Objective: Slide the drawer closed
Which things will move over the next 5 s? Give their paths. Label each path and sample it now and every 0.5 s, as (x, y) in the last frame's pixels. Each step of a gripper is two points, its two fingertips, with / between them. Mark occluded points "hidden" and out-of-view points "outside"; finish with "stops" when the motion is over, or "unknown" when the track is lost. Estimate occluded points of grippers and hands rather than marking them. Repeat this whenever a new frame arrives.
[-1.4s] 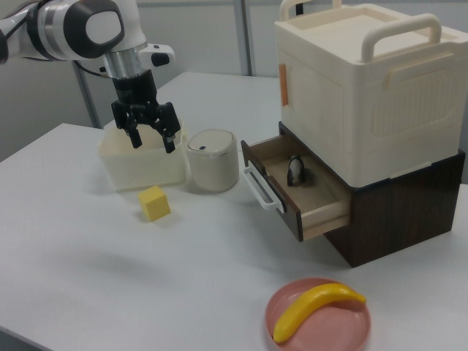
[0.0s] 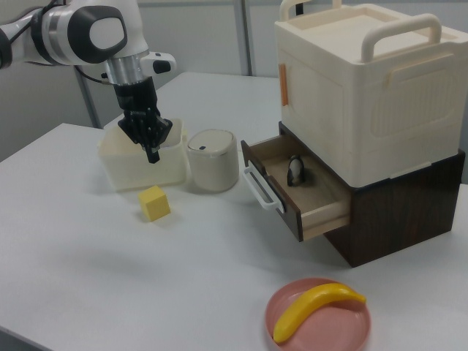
wooden drawer with white handle: (298, 183) (298, 183) (299, 182) (301, 182) (327, 171) (337, 167) (341, 165) stops
gripper: (157, 162)/(156, 162) (164, 173)/(164, 173) (198, 192)/(198, 192) (242, 202)/(242, 202) (279, 195)/(279, 195) (299, 191)/(299, 190) (301, 188)/(301, 188) (286, 177)/(285, 176) (225, 158)/(224, 158) (175, 145)/(171, 144) (167, 144)/(144, 141)

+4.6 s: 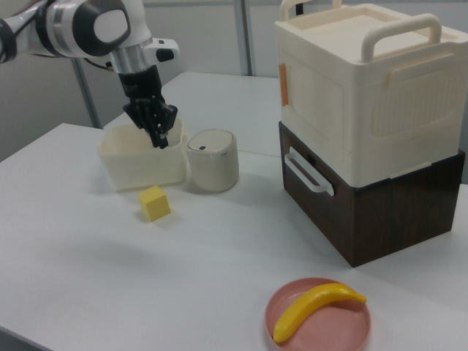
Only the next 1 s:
gripper: (166, 147)/(161, 147) (170, 142)/(140, 138) (170, 142)/(140, 138)

